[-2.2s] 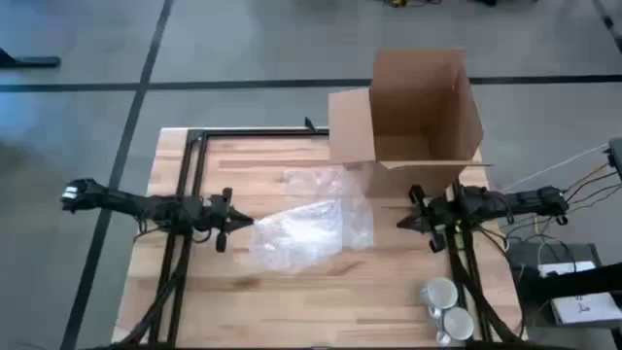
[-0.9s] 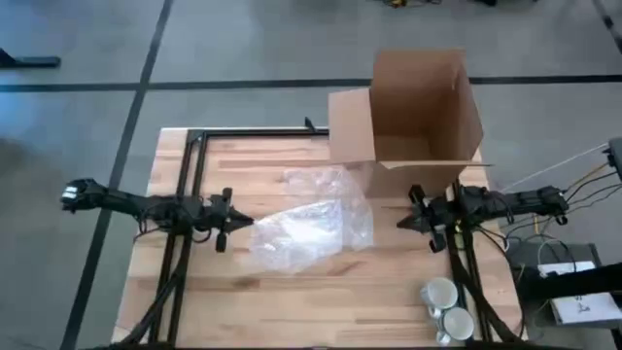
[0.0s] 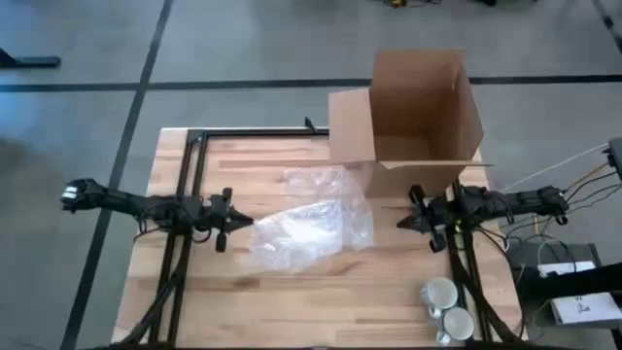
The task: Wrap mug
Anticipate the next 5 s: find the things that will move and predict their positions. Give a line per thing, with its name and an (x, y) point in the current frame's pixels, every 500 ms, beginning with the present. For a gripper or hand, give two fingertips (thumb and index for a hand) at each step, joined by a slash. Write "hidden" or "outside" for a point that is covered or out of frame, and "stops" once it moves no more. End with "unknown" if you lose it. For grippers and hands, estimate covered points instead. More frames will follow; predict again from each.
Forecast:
white mug: (438, 295) (438, 295) (438, 295) (438, 295) (438, 295) (438, 295) (438, 295) (438, 295) (438, 295) (436, 290) (432, 283)
left gripper: (254, 220)/(254, 223) (254, 220)/(254, 223) (255, 213)/(255, 216) (254, 213)/(254, 216) (253, 230)/(252, 233) (257, 222)/(256, 225) (257, 211)/(256, 214) (257, 200)/(256, 203) stops
right gripper: (397, 224)/(397, 227) (400, 211)/(400, 214) (400, 206)/(400, 209) (392, 250)/(394, 253) (419, 299)/(423, 304) (437, 313)/(446, 322) (440, 308)/(449, 320) (444, 302)/(452, 317) (445, 304)/(451, 314) (442, 301)/(446, 309) (436, 294)/(439, 302)

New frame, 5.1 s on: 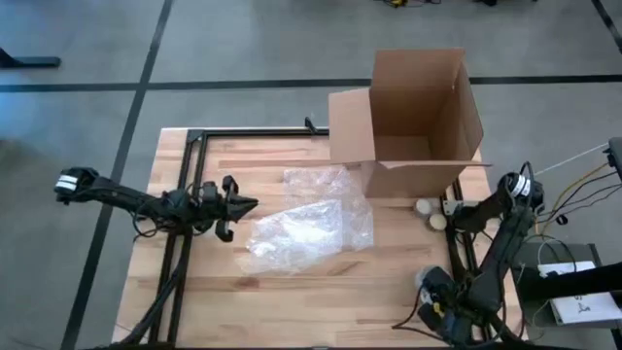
white mug: (431, 282) (427, 274) (422, 262) (416, 246) (413, 231) hidden hidden (420, 215) stops
white mug: hidden hidden hidden hidden (396, 246) (393, 235) (391, 224) hidden hidden (396, 228) (396, 228)
left gripper: (259, 200)/(259, 203) (259, 200)/(259, 203) (259, 200)/(259, 203) (259, 200)/(259, 203) (259, 200)/(259, 203) (259, 200)/(259, 203) (259, 202)/(259, 205) (259, 209)/(259, 212) (259, 213)/(259, 216) stops
right gripper: (434, 293)/(437, 300) (428, 286)/(430, 294) (419, 272)/(419, 280) (411, 255)/(409, 262) (406, 238)/(403, 244) (405, 223)/(400, 229) (404, 213)/(399, 219) (407, 217)/(399, 226) (382, 228)/(377, 238) (362, 224)/(360, 237) (345, 226)/(345, 232)

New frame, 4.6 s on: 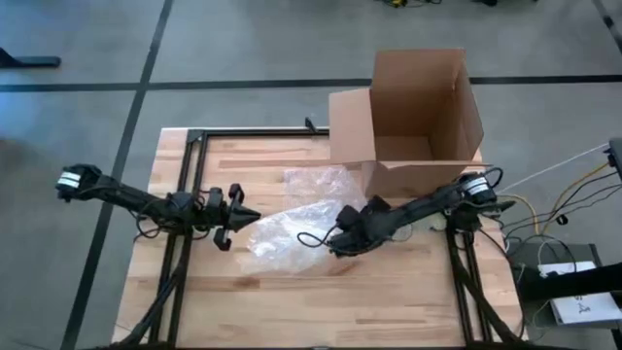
large bubble wrap sheet: (328, 208) (328, 208) (315, 203) (307, 189) (295, 200) (278, 232) (288, 228) (303, 215) (317, 199) (321, 164) (321, 155)
small bubble wrap sheet: (294, 236) (293, 237) (277, 240) (267, 242) (265, 246) (265, 251) stops
left gripper: (261, 214)/(261, 217) (261, 214)/(261, 217) (261, 214)/(261, 217) (262, 214)/(262, 217) (263, 215)/(263, 220) (265, 214)/(263, 224) (265, 219)/(262, 231) (264, 225)/(259, 239) (265, 230)/(258, 246) (283, 228)/(273, 249) (294, 186)/(299, 204)
right gripper: (359, 223)/(358, 236) (341, 227)/(342, 230) (329, 182)/(328, 185) (327, 151)/(326, 154) (320, 161)/(321, 165) (307, 193)/(310, 198) (307, 180)/(308, 185) (310, 156)/(310, 160) (317, 131)/(315, 134) (355, 92)/(353, 95) (363, 95)/(360, 98)
hand on the left: outside outside outside outside outside outside outside outside (224, 30)/(220, 41) (273, 57)/(268, 67) (336, 78)/(330, 86)

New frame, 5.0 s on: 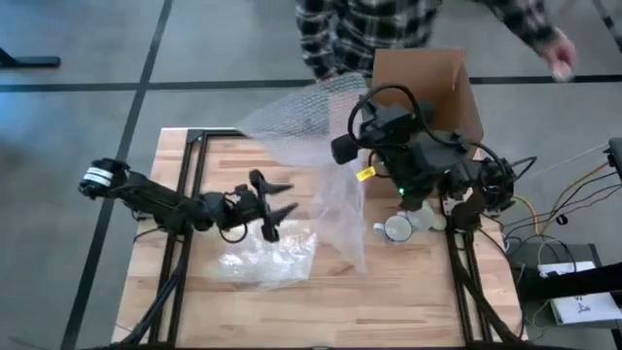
large bubble wrap sheet: (321, 155) (336, 150) (351, 146) (365, 141) (383, 121) (390, 127) (390, 140) (385, 151) (380, 159) (374, 168) (370, 170)
left gripper: (294, 186)/(299, 204) (299, 173)/(304, 192) (305, 160)/(308, 180) (311, 147)/(313, 167) (321, 136)/(321, 158) (313, 114)/(315, 137) (315, 115)/(317, 137) (316, 120)/(316, 143) (304, 118)/(305, 144) (308, 121)/(310, 147) (311, 152)/(309, 176)
right gripper: (363, 95)/(360, 98) (381, 83)/(378, 85) (399, 70)/(396, 72) (417, 57)/(414, 59) (451, 32)/(448, 34) (441, 38)/(438, 40) (423, 70)/(420, 73) (404, 109)/(400, 111) (392, 129)/(389, 133) (374, 149)/(373, 155) (368, 159)/(367, 165)
hand on the left: (336, 78)/(330, 86) outside outside outside outside (584, 31)/(581, 42) outside outside outside outside outside

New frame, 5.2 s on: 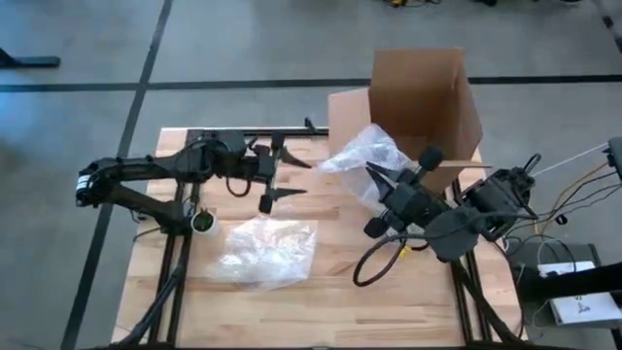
large bubble wrap sheet: (369, 170) (365, 175) (351, 188) (320, 203) (282, 209) (275, 211) (272, 205) (272, 200) (274, 202) stops
open cardboard box: (414, 125) (414, 125) (414, 125) (414, 125) (414, 125) (414, 125) (416, 126) (419, 126) (406, 137) stops
left gripper: (312, 167)/(308, 191) (325, 171)/(322, 190) (313, 187)/(310, 196) (276, 201)/(276, 204) (238, 187)/(238, 190) (237, 172)/(237, 176) (245, 157)/(245, 161) (260, 147)/(262, 150) (264, 144)/(267, 148) (262, 138)/(266, 143) (263, 144)/(267, 153)
right gripper: (366, 161)/(365, 167) (354, 180)/(353, 186) (345, 198)/(345, 202) (334, 200)/(333, 205) (315, 173)/(314, 178) (309, 157)/(307, 163) (310, 154)/(307, 160) (316, 148)/(313, 156) (326, 166)/(326, 176) (328, 190)/(330, 199) (328, 181)/(330, 190)

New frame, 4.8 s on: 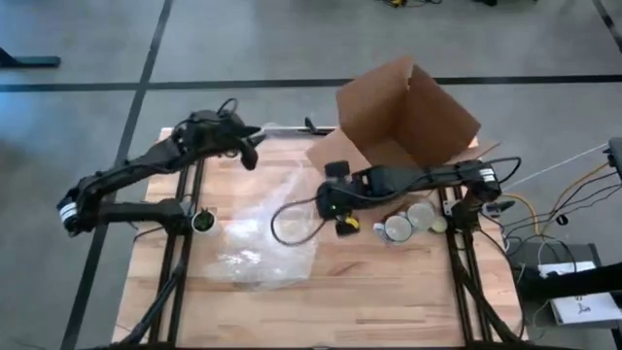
large bubble wrap sheet: (277, 201) (278, 204) (279, 205) (280, 205) (280, 205) (283, 207) (298, 219) (309, 228) (313, 235) (309, 241) (300, 249)
left gripper: (262, 127)/(267, 135) (264, 169)/(267, 181) (267, 203)/(268, 212) (267, 221)/(269, 229) (266, 216)/(267, 224) (264, 213)/(266, 221) (265, 212)/(267, 220) (268, 219)/(269, 227) (273, 238)/(273, 245) (270, 258)/(267, 267) (260, 275)/(254, 285)
right gripper: (328, 197)/(330, 206) (329, 157)/(328, 166) (310, 209)/(313, 219) (296, 240)/(300, 249) (290, 238)/(292, 246) (293, 222)/(293, 226) (314, 236)/(314, 240) (325, 244)/(326, 248) (321, 245)/(321, 249) (319, 254)/(318, 258) (318, 266)/(317, 271)

